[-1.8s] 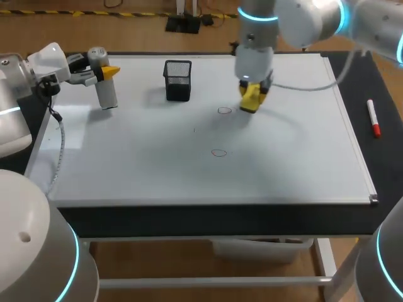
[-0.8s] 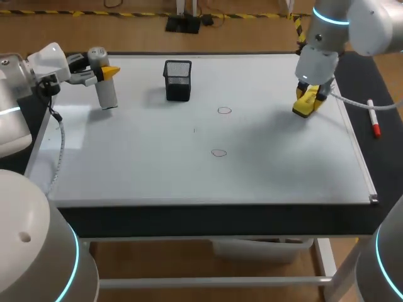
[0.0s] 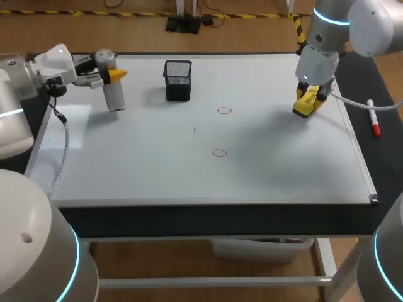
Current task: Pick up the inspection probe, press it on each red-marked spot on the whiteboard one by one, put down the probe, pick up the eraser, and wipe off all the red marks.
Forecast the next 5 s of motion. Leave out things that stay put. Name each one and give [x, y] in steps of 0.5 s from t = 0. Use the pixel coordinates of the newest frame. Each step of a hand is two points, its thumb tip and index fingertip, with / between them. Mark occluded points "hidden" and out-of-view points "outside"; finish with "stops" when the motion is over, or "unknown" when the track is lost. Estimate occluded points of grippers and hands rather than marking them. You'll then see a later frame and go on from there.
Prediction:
grey cylindrical inspection probe: [111, 81] [132, 88] [158, 94] [186, 92] [207, 88] [220, 84] [227, 83] [228, 84] [228, 84] [227, 84] [219, 83]
robot's left gripper: [116, 63] [136, 70] [164, 77] [194, 74] [215, 70] [230, 66] [238, 66] [237, 67] [237, 68] [237, 68] [231, 64]

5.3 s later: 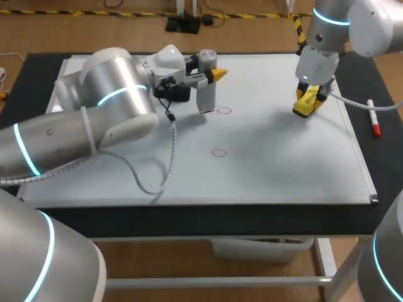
grey cylindrical inspection probe: [207, 82] [174, 85] [144, 87] [123, 84] [115, 82] [108, 80] stops
yellow whiteboard eraser: [307, 102] [307, 102] [307, 102] [307, 102] [301, 100] [294, 98] [261, 96] [233, 102] [218, 105] [212, 108] [215, 110]
robot's left gripper: [215, 64] [179, 66] [148, 68] [126, 65] [112, 60] stops
robot's right gripper: [309, 103] [309, 103] [309, 103] [309, 103] [309, 103] [299, 99] [262, 96] [234, 102] [218, 105] [212, 107] [213, 110]

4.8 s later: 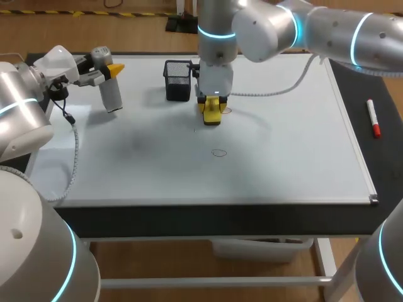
grey cylindrical inspection probe: [107, 80] [107, 80] [107, 80] [107, 80] [107, 80] [107, 80] [107, 80] [108, 80] [113, 82] [119, 84] [136, 91]
yellow whiteboard eraser: [212, 110] [219, 109] [227, 109] [239, 108] [253, 100] [272, 97] [292, 93] [308, 91] stops
robot's left gripper: [111, 60] [111, 60] [111, 60] [111, 60] [111, 60] [111, 60] [111, 60] [111, 60] [111, 60] [119, 62] [138, 71]
robot's right gripper: [212, 110] [217, 111] [228, 109] [240, 108] [255, 100] [275, 92] [297, 90] [312, 91] stops

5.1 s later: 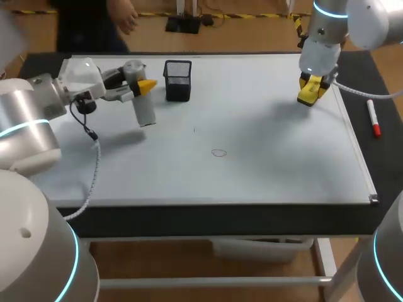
grey cylindrical inspection probe: [140, 93] [168, 107] [193, 118] [213, 123] [220, 125] [219, 125] [219, 125] [211, 118] [196, 107] [179, 96] [146, 87]
passer-by's hand: [118, 26]/[128, 34] [1, 42]/[4, 39] outside outside outside outside outside outside outside outside outside
robot's left gripper: [144, 73] [174, 88] [202, 100] [223, 107] [231, 108] [230, 109] [231, 110] [232, 109] [218, 94] [187, 78] [153, 69]

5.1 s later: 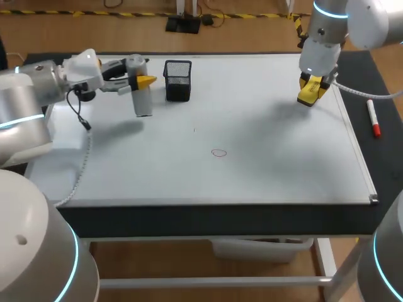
grey cylindrical inspection probe: [140, 86] [116, 87] [108, 89] stops
yellow whiteboard eraser: [310, 91] [310, 91] [309, 91] [297, 97] [269, 110] [234, 122] [218, 134] [216, 143] [215, 148] [213, 152] [217, 152]
robot's left gripper: [147, 68] [121, 69] [113, 70] stops
robot's right gripper: [313, 91] [313, 91] [313, 91] [301, 96] [272, 110] [234, 122] [219, 133] [218, 142] [216, 147] [214, 150] [219, 150]

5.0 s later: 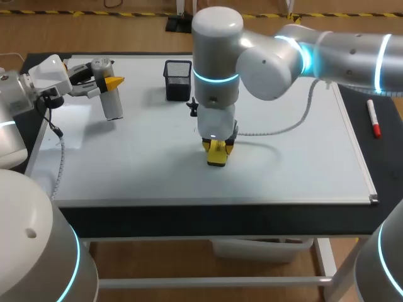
yellow whiteboard eraser: [217, 152] [232, 152] [238, 137] [243, 125] [244, 116] [245, 105] [239, 88] [234, 76] [229, 72] [227, 73] [225, 73]
robot's right gripper: [219, 150] [234, 151] [238, 143] [246, 124] [245, 124] [247, 104] [240, 88] [234, 76] [230, 73] [227, 74] [227, 74]

